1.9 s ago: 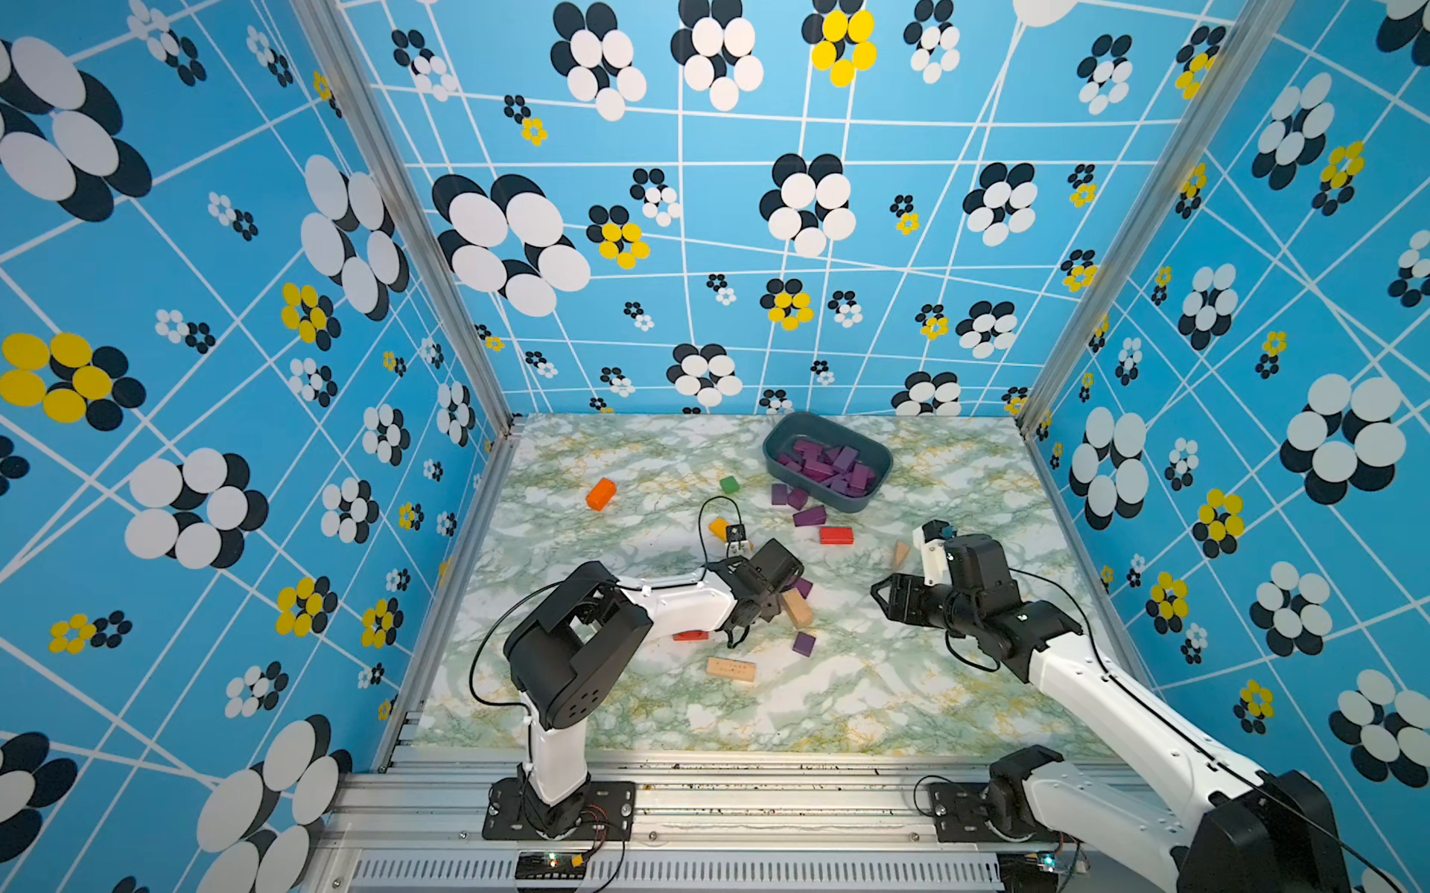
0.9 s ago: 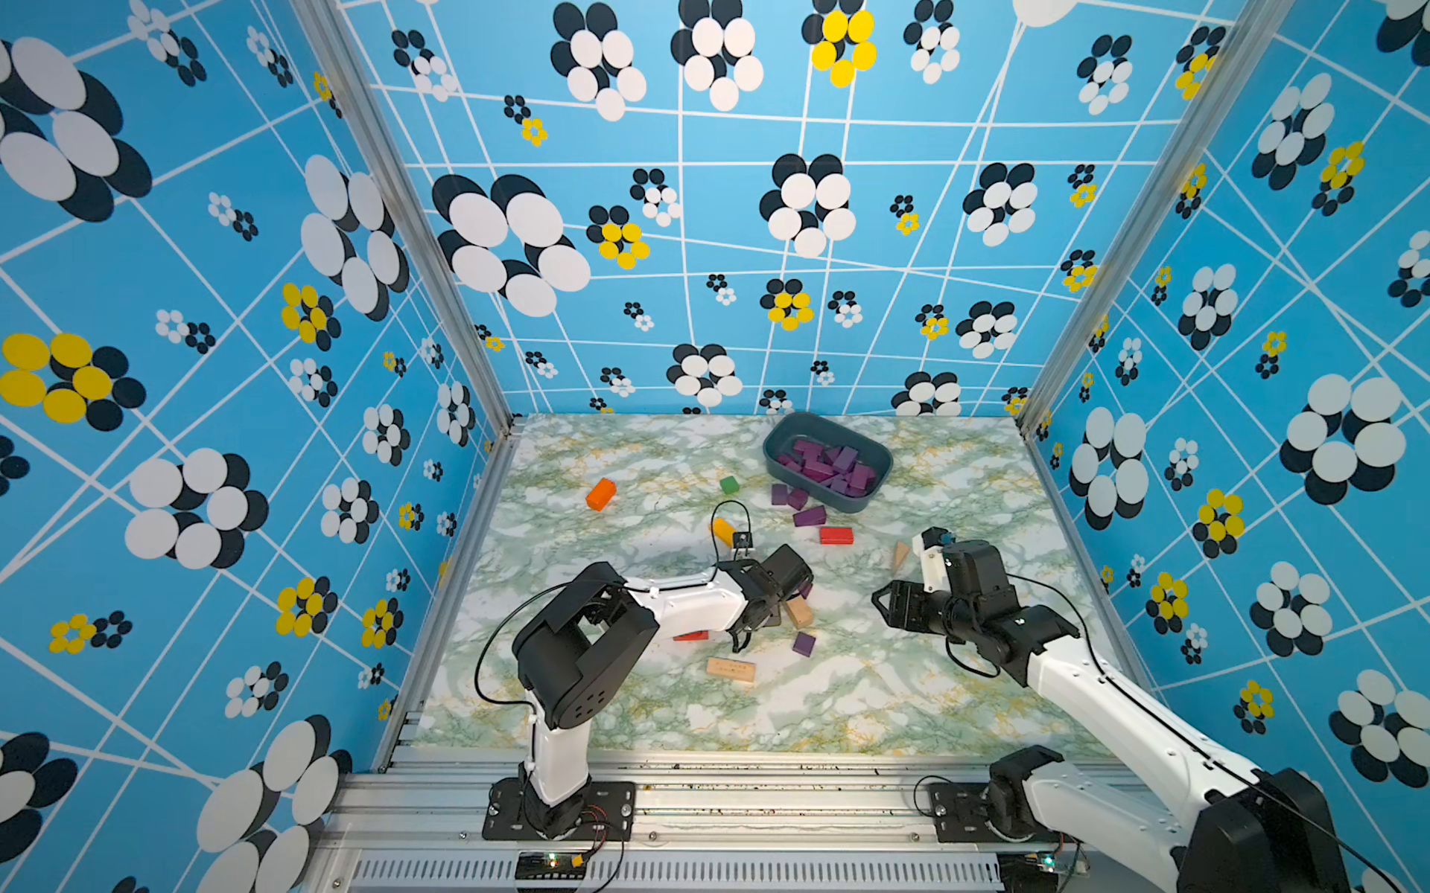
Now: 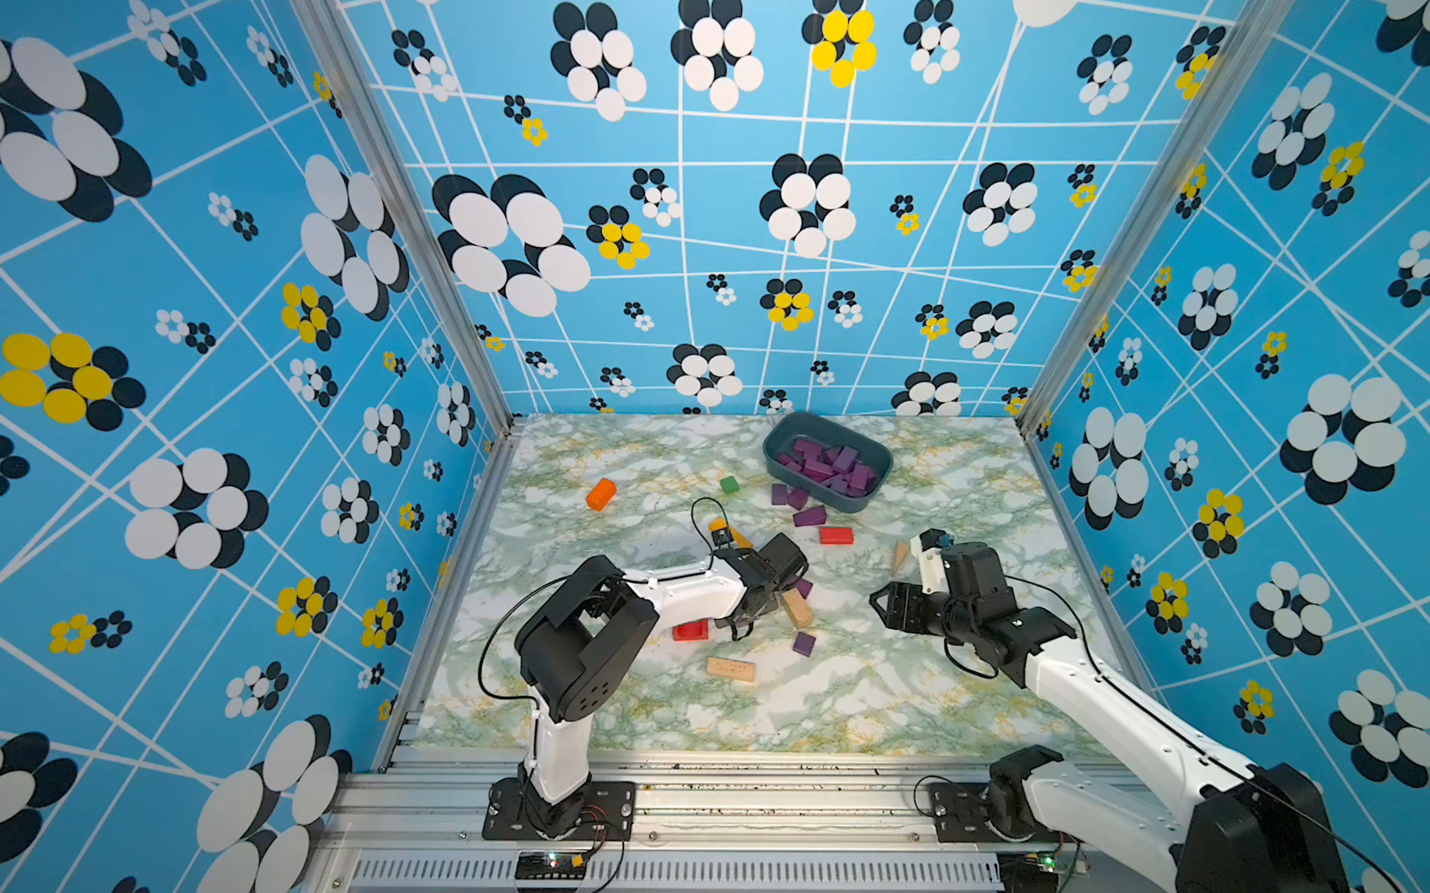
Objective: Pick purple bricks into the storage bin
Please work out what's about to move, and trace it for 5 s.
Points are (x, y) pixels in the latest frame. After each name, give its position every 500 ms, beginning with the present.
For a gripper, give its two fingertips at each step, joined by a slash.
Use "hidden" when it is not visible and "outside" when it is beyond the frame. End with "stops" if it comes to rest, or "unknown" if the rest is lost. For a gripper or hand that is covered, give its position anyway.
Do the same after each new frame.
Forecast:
robot's left gripper: (729, 604)/(746, 599) (739, 585)/(756, 585) (813, 495)/(831, 496) (811, 452)/(827, 452) (803, 443)/(839, 446) (777, 442)/(826, 450) (719, 503)/(774, 515) (677, 566)/(729, 589) (696, 582)/(741, 615) stops
robot's right gripper: (871, 600)/(904, 604) (850, 595)/(877, 597) (861, 593)/(889, 598) (868, 602)/(897, 612) (868, 608)/(899, 623) (877, 603)/(908, 617) (848, 620)/(882, 624) (819, 635)/(852, 631) (792, 636)/(825, 631) (791, 640)/(816, 639) (797, 638)/(813, 636)

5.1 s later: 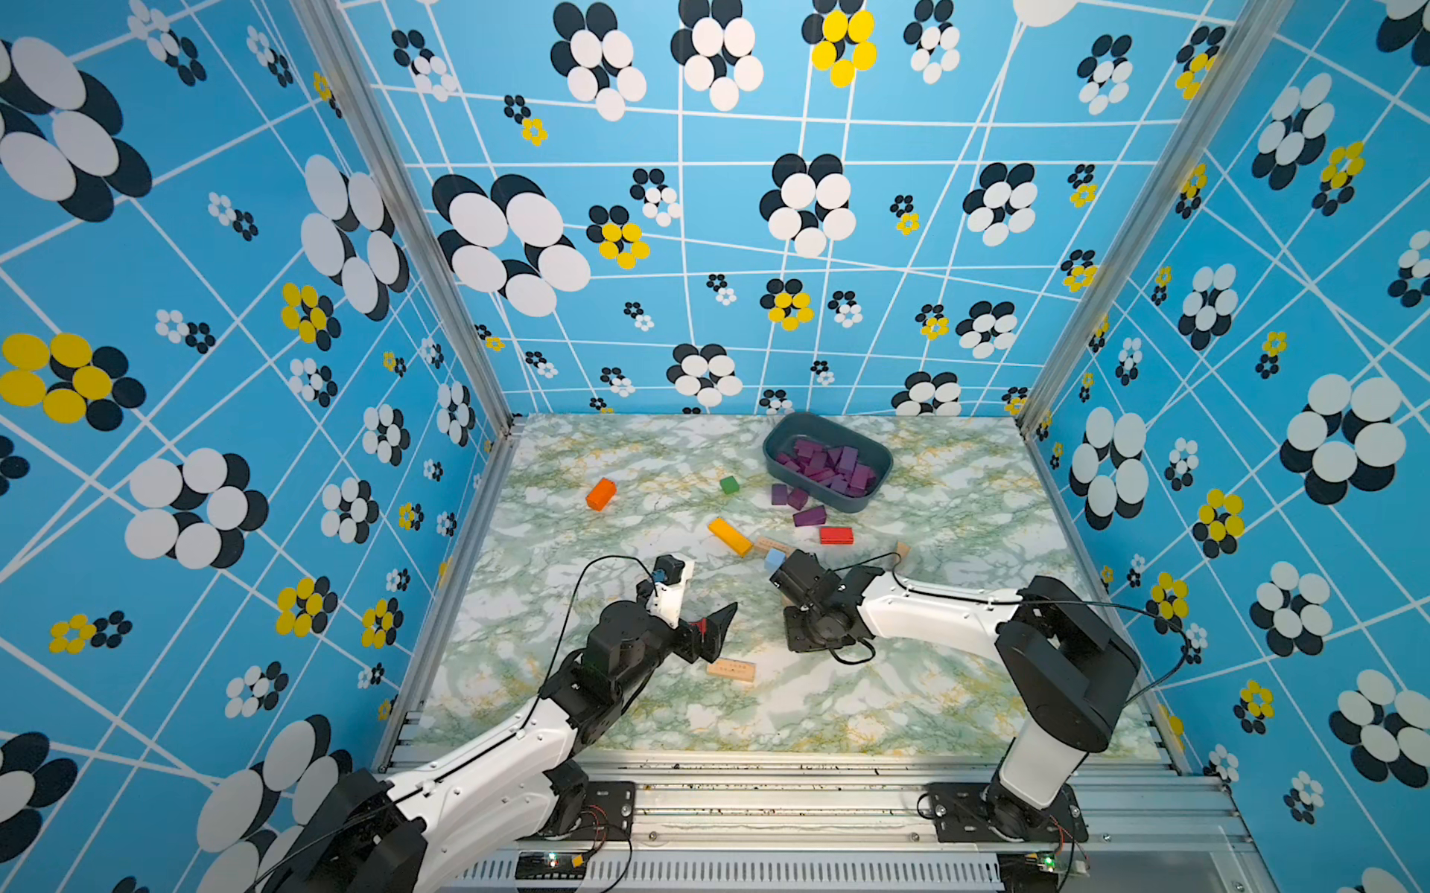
robot's left gripper: (687, 579)/(735, 605) (683, 581)/(733, 605) (682, 581)/(732, 604) (680, 586)/(730, 608) (687, 583)/(735, 608) (721, 590)/(757, 633) (722, 593)/(758, 635) (716, 593)/(755, 632) (714, 592)/(754, 629) (710, 591)/(751, 627) (700, 590)/(744, 621)
robot's right gripper: (797, 637)/(813, 636) (809, 551)/(825, 552) (818, 456)/(832, 460) (825, 462)/(857, 467) (808, 557)/(839, 557) (796, 575)/(823, 569) (799, 579)/(825, 572) (795, 583)/(822, 576) (786, 590)/(812, 581) (785, 579)/(798, 575) (817, 548)/(829, 551)

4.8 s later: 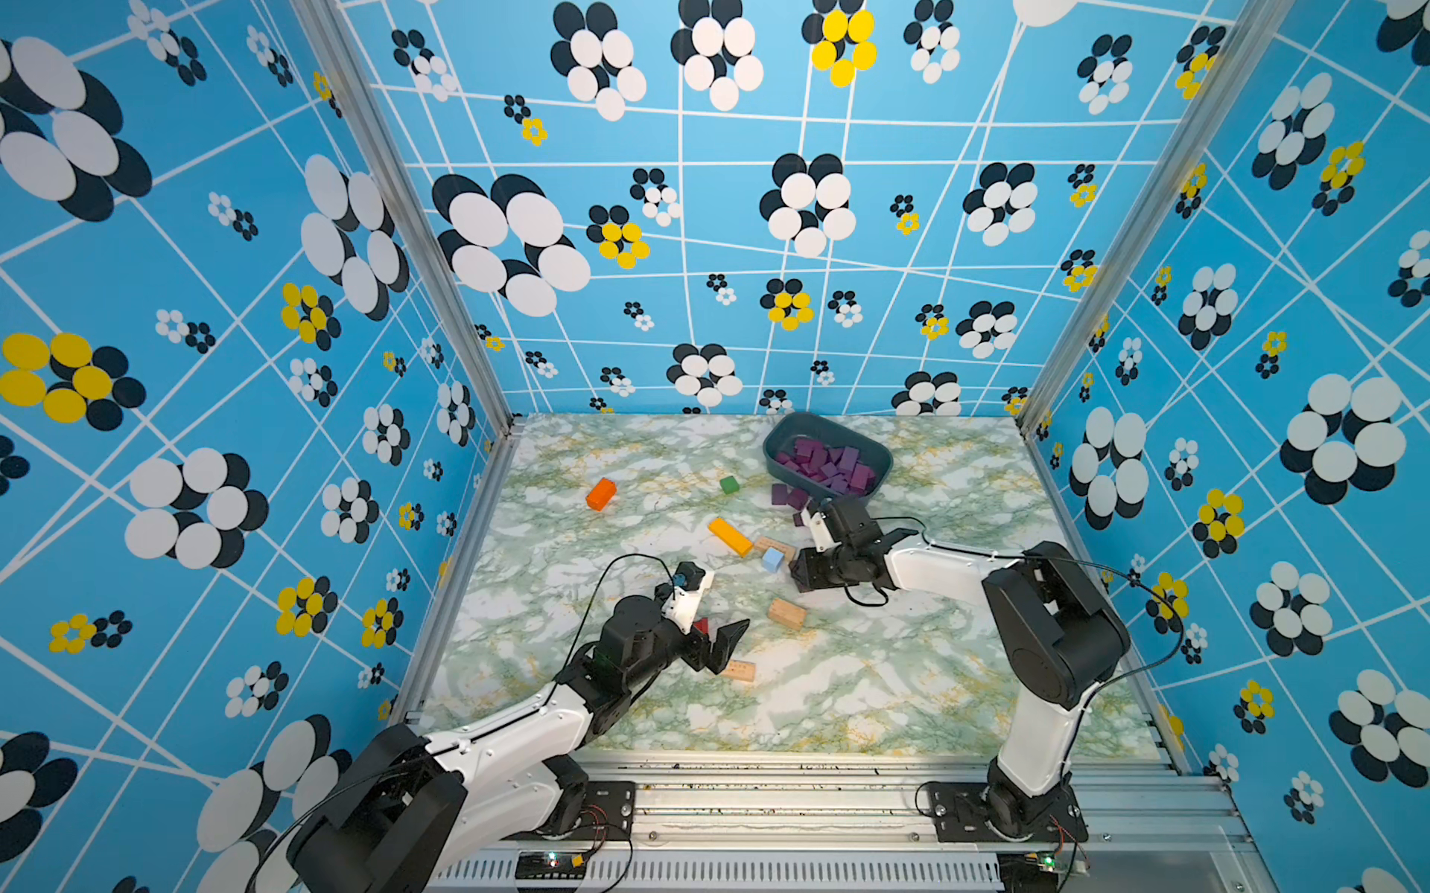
long purple brick: (802, 574) hidden hidden (854, 457) stops
robot's left gripper: (704, 590)/(747, 623) (699, 588)/(744, 618) (697, 590)/(742, 620) (696, 589)/(742, 619) (712, 574)/(757, 600) (754, 522)/(800, 545) (784, 508)/(816, 529) (801, 512)/(817, 527) (805, 506)/(819, 524) (810, 513)/(824, 535) (803, 515)/(816, 538)
robot's right gripper: (793, 573)/(806, 573) (835, 498)/(846, 502) (843, 453)/(852, 461) (849, 450)/(871, 466) (875, 491)/(904, 510) (881, 522)/(914, 541) (885, 544)/(917, 561) (887, 554)/(920, 571) stops

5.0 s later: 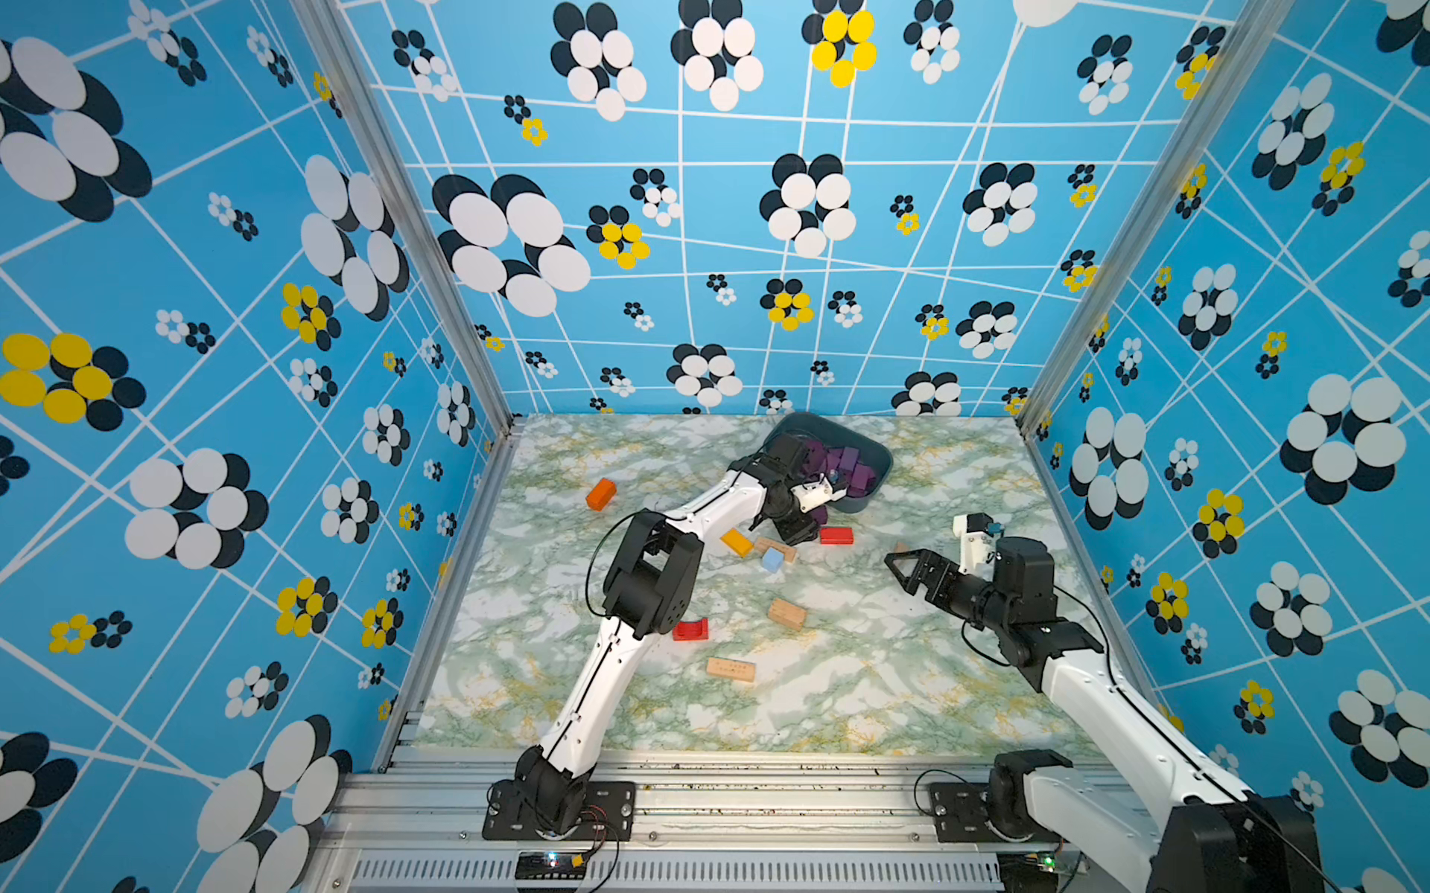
purple wedge brick: (811, 516) (811, 516) (811, 516) hidden hidden hidden hidden hidden hidden (825, 469) (825, 469)
robot's left gripper: (803, 515)/(816, 538) (802, 508)/(814, 532) (806, 504)/(818, 529) (823, 512)/(831, 539) (828, 523)/(832, 538) (826, 520)/(831, 535) (837, 474)/(845, 488) (844, 439)/(854, 452) (832, 430)/(865, 466) (799, 443)/(841, 482) (725, 486)/(776, 522)
robot's right gripper: (887, 559)/(921, 576) (887, 560)/(921, 578) (885, 562)/(919, 581) (885, 563)/(920, 582) (887, 567)/(922, 586) (888, 568)/(924, 588) (889, 567)/(925, 588) (887, 572)/(923, 594) (887, 574)/(923, 595) (887, 571)/(923, 592) (817, 527)/(854, 533)

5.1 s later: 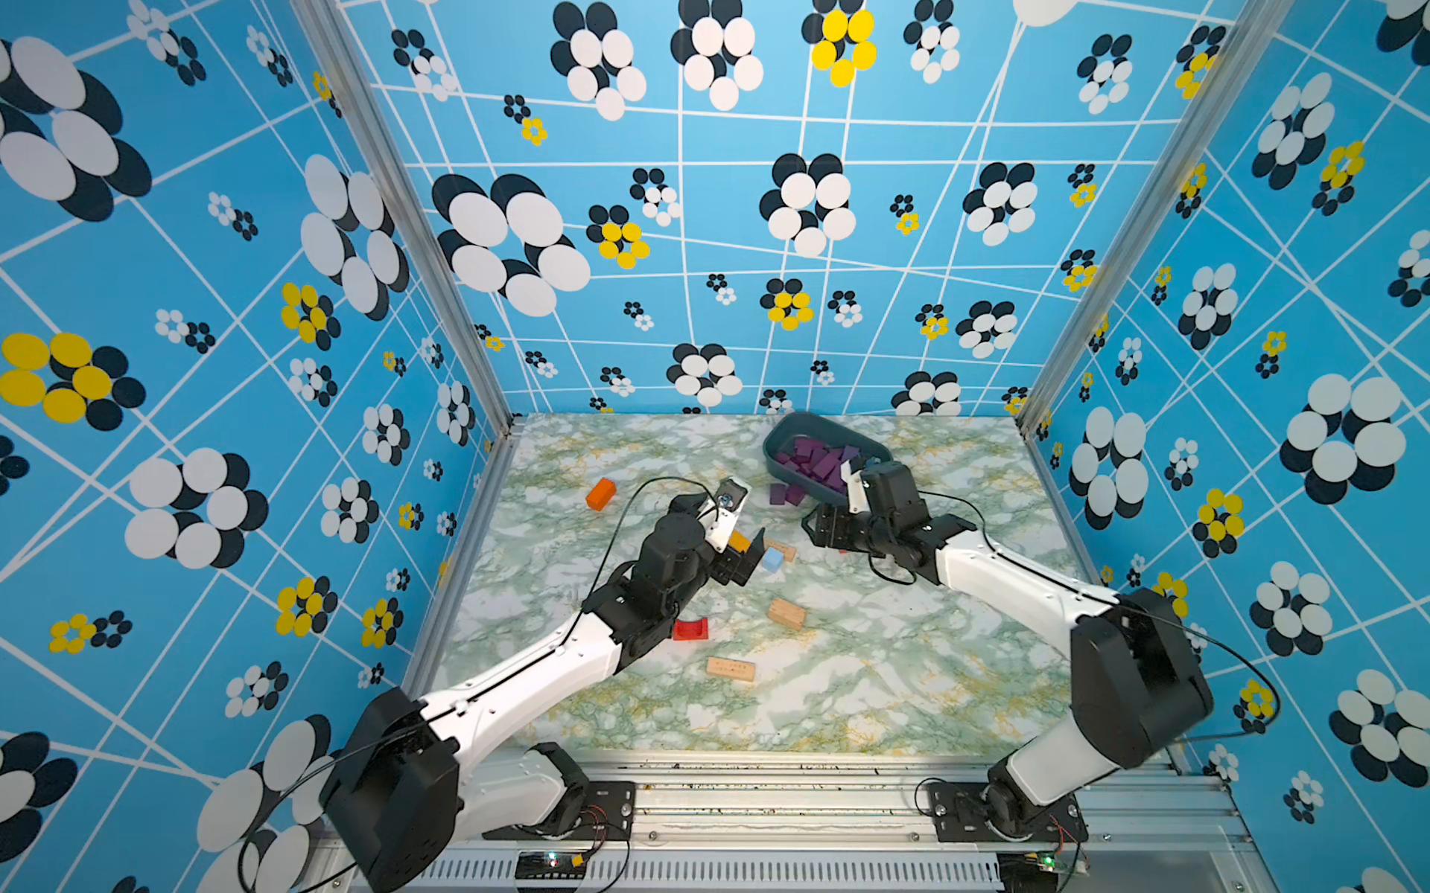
purple cube brick: (777, 493) hidden hidden hidden hidden hidden hidden hidden hidden (804, 451) (804, 451)
robot's left gripper: (709, 496)/(762, 531) (662, 546)/(718, 574) (669, 545)/(724, 572) (669, 545)/(725, 572) (670, 547)/(726, 574) (670, 547)/(726, 574) (671, 548)/(726, 576) (672, 549)/(726, 577) (672, 550)/(726, 577) (676, 552)/(730, 580) (707, 532)/(758, 559)
robot's right gripper: (803, 523)/(839, 528) (761, 498)/(785, 497) (768, 504)/(790, 503) (760, 492)/(782, 491) (759, 486)/(783, 485) (758, 485)/(778, 484) (759, 489)/(773, 488) (763, 488)/(778, 487) (806, 440)/(821, 443) (823, 456)/(866, 464) (858, 498)/(909, 503)

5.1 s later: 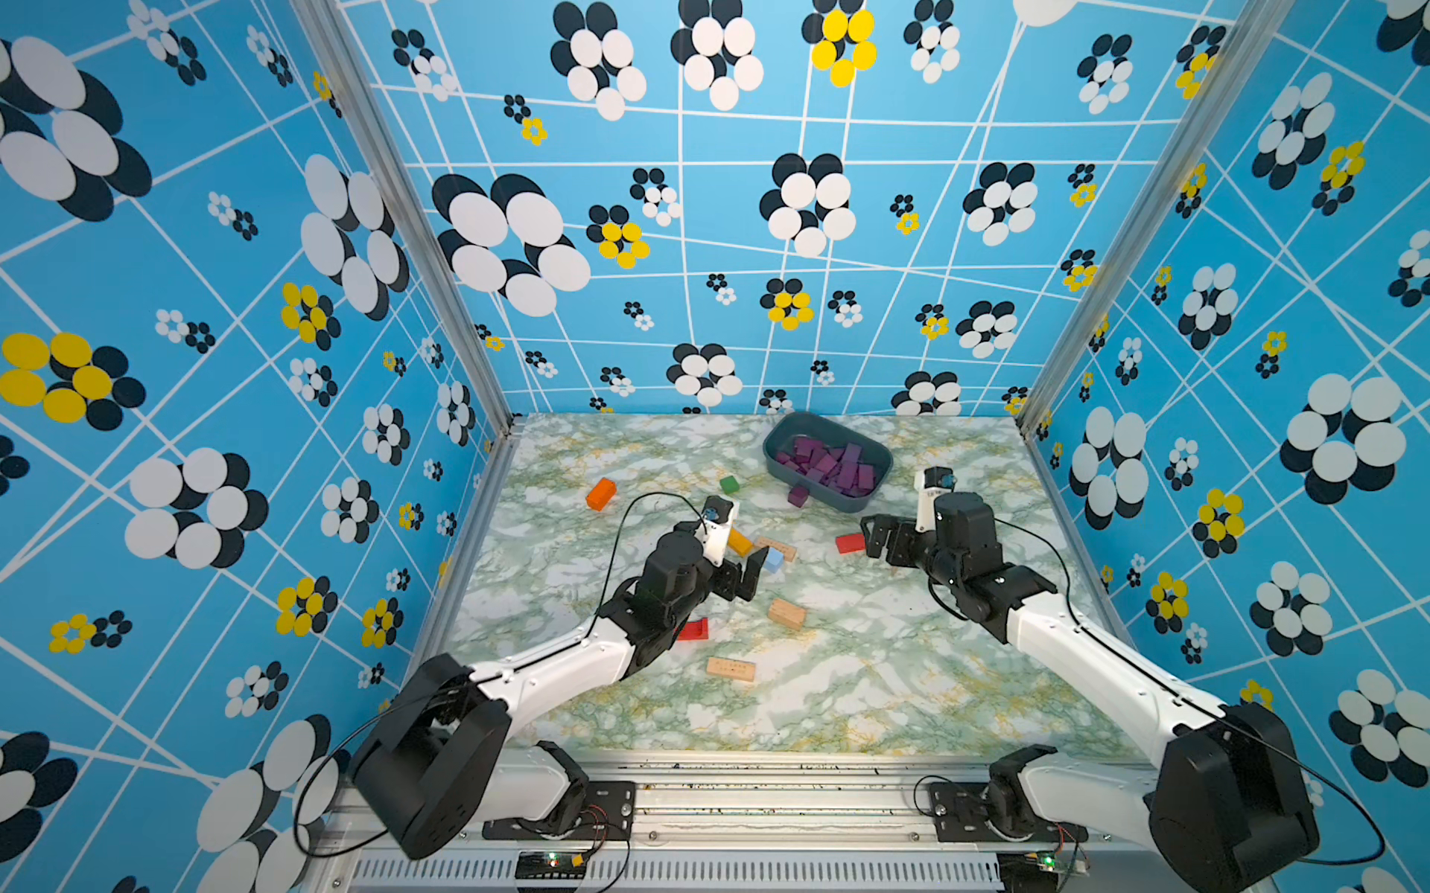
robot's left gripper: (716, 524)/(766, 550) (749, 489)/(796, 508) (771, 495)/(798, 507) (785, 497)/(809, 509) (784, 492)/(809, 505) (787, 483)/(810, 500) (784, 489)/(807, 505) (790, 492)/(804, 502) (791, 495)/(803, 504) (779, 502)/(791, 512) (808, 445)/(821, 455)
robot's right gripper: (863, 522)/(913, 528) (871, 552)/(916, 564) (876, 554)/(921, 568) (877, 572)/(919, 585) stops

